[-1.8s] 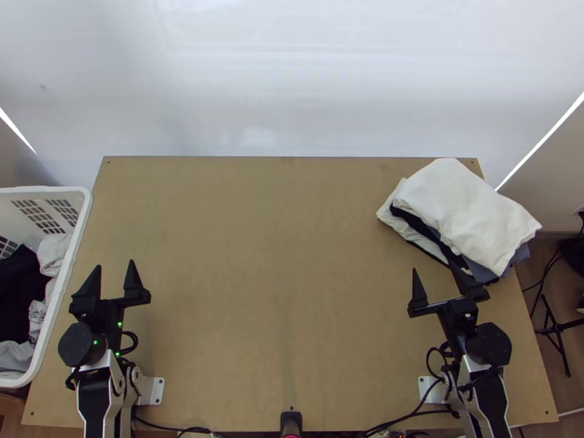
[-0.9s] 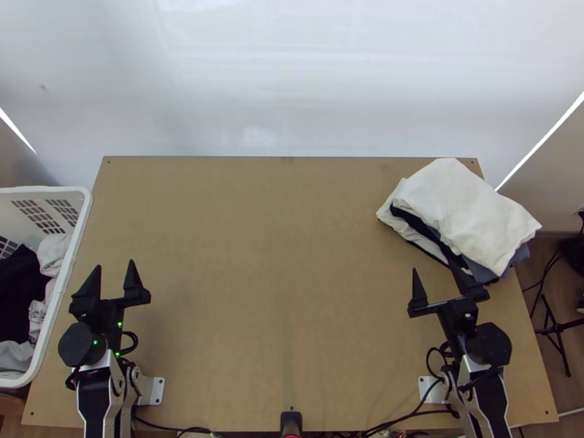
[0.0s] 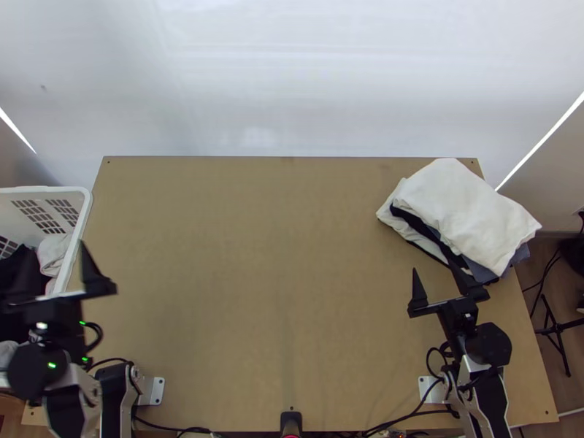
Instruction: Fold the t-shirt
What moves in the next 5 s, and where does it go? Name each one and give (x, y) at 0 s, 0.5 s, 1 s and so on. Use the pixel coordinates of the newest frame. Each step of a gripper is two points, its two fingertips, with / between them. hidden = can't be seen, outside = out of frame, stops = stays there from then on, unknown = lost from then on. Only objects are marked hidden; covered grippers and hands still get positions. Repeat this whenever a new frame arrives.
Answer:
black printed t-shirt: (9, 281) (9, 281) (9, 281) (9, 281) (9, 281) (2, 246) (166, 168) (246, 269) stops
robot's left gripper: (39, 243)/(89, 238) outside outside outside outside outside (146, 175)/(147, 175) (243, 309)/(243, 309) (222, 241)/(250, 263) (121, 204)/(160, 210) (96, 234)/(133, 229)

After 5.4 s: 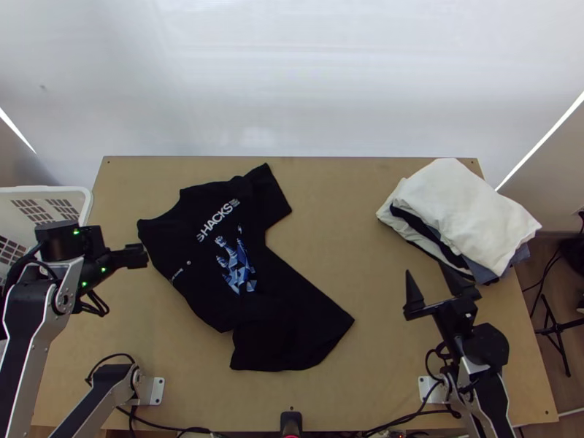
black printed t-shirt: (246, 269) (246, 269) (246, 269) (246, 269) (246, 269) (246, 269) (246, 269) (246, 269) (254, 274) (264, 280) (272, 285)
robot's left gripper: (109, 251)/(144, 247) (128, 259)/(162, 259) (154, 241)/(188, 252) (241, 224)/(263, 257) (257, 229)/(277, 266) (174, 216)/(208, 242) (135, 214)/(173, 233) (130, 214)/(168, 229) (133, 212)/(171, 227) (136, 207)/(174, 222) (133, 203)/(171, 218)
robot's right gripper: (404, 271)/(439, 261) (401, 272)/(436, 262) (400, 246)/(436, 238) (389, 218)/(423, 217) (362, 202)/(394, 201) (298, 205)/(327, 195) (252, 203)/(276, 185) (240, 215)/(259, 201) (247, 228)/(248, 226) (292, 266)/(297, 263) (294, 231)/(317, 221)

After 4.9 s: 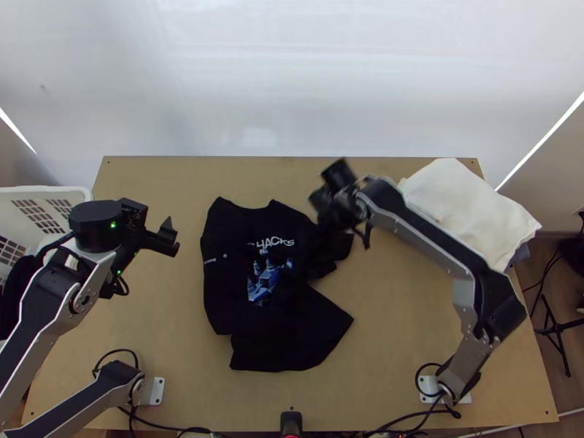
black printed t-shirt: (272, 285) (272, 285) (272, 285) (272, 285) (272, 284) (274, 281) (276, 278) stops
robot's left gripper: (133, 203)/(172, 218) (136, 202)/(174, 217) (142, 202)/(179, 217) (144, 201)/(181, 215) (146, 198)/(183, 212) (223, 215)/(252, 240) (297, 258)/(311, 294) (338, 293)/(347, 330) (342, 307)/(351, 341) (343, 310)/(352, 343) (340, 313)/(347, 340)
robot's right gripper: (292, 249)/(315, 235) (302, 202)/(317, 202) (308, 214)/(320, 215) (308, 228)/(321, 228) (310, 227)/(312, 226) (304, 197)/(304, 197) (310, 187)/(310, 187) (313, 184)/(314, 184) (315, 184)/(315, 184) (316, 186)/(316, 186) (317, 192)/(317, 192)

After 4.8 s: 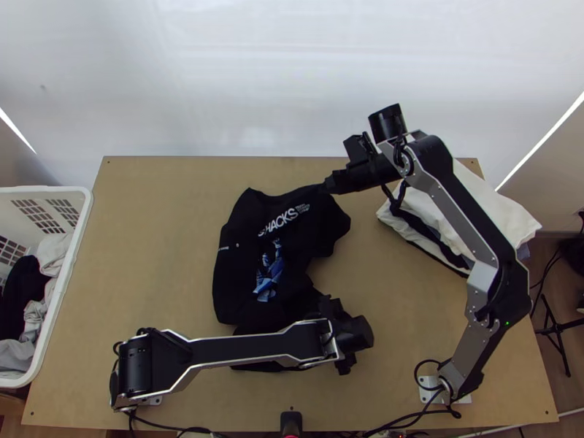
black printed t-shirt: (280, 276) (280, 277) (281, 274) (278, 253) (269, 209) (259, 165) (258, 148) (276, 183) (292, 248) (299, 267) (302, 275)
robot's left gripper: (341, 311)/(349, 343) (340, 317)/(344, 330) (341, 318)/(341, 318) (303, 210)/(303, 210) (191, 136)/(191, 136) (103, 107)/(103, 107) (55, 107)/(55, 107) (14, 120)/(14, 120) (96, 180)/(96, 180) (165, 233)/(165, 233) (186, 201)/(186, 201)
robot's right gripper: (317, 190)/(317, 190) (316, 195)/(317, 195) (315, 196)/(315, 196) (339, 184)/(339, 184) (365, 156)/(365, 156) (401, 106)/(401, 106) (445, 89)/(445, 89) (525, 124)/(525, 124) (469, 191)/(469, 191) (424, 211)/(424, 211) (406, 219)/(406, 219)

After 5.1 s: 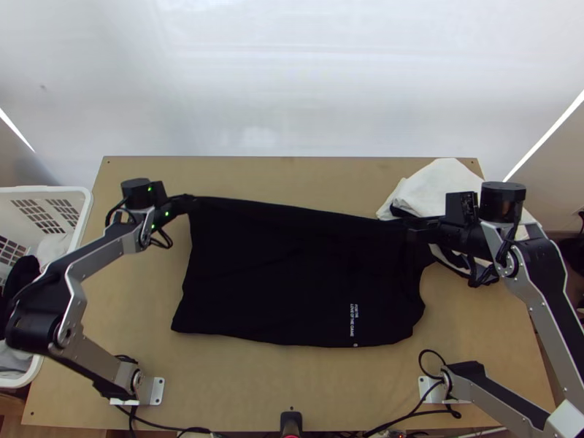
black printed t-shirt: (302, 274) (302, 273) (302, 278) (302, 278) (302, 278) (302, 277) (302, 275) (272, 237) (276, 155) (281, 208) (287, 260)
robot's left gripper: (186, 197)/(190, 197) (179, 200)/(196, 195) (181, 207)/(195, 197) (188, 210)/(197, 203) (198, 219)/(206, 215) (202, 219)/(211, 216) (193, 206)/(193, 206) (127, 141)/(127, 141) (81, 69)/(81, 69) outside outside
robot's right gripper: (404, 221)/(404, 221) (401, 222)/(401, 222) (399, 224)/(399, 224) (398, 224)/(398, 224) (399, 223)/(399, 223) (399, 222)/(399, 222) (405, 215)/(405, 215) (412, 181)/(412, 181) (442, 78)/(442, 78) outside outside

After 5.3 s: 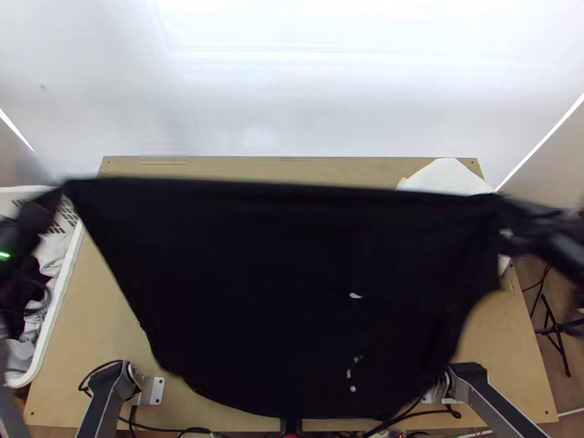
black printed t-shirt: (290, 292) (290, 304) (285, 285) (279, 271) (276, 265) stops
robot's left gripper: (71, 184)/(71, 184) (143, 231)/(143, 231) (156, 192)/(156, 192) (155, 187)/(155, 187) (155, 185)/(155, 185) (155, 170)/(167, 162) (133, 156)/(160, 147) (155, 210)/(186, 212) (161, 214)/(193, 218) (158, 211)/(192, 215) (158, 244)/(189, 254)
robot's right gripper: (490, 195)/(490, 195) (412, 206)/(412, 206) (389, 178)/(389, 178) (374, 175)/(374, 175) (371, 175)/(371, 175) (363, 170)/(371, 170) (377, 198)/(406, 200) (384, 322)/(412, 322) (384, 326)/(397, 323) (378, 325)/(393, 322) (375, 325)/(385, 323)

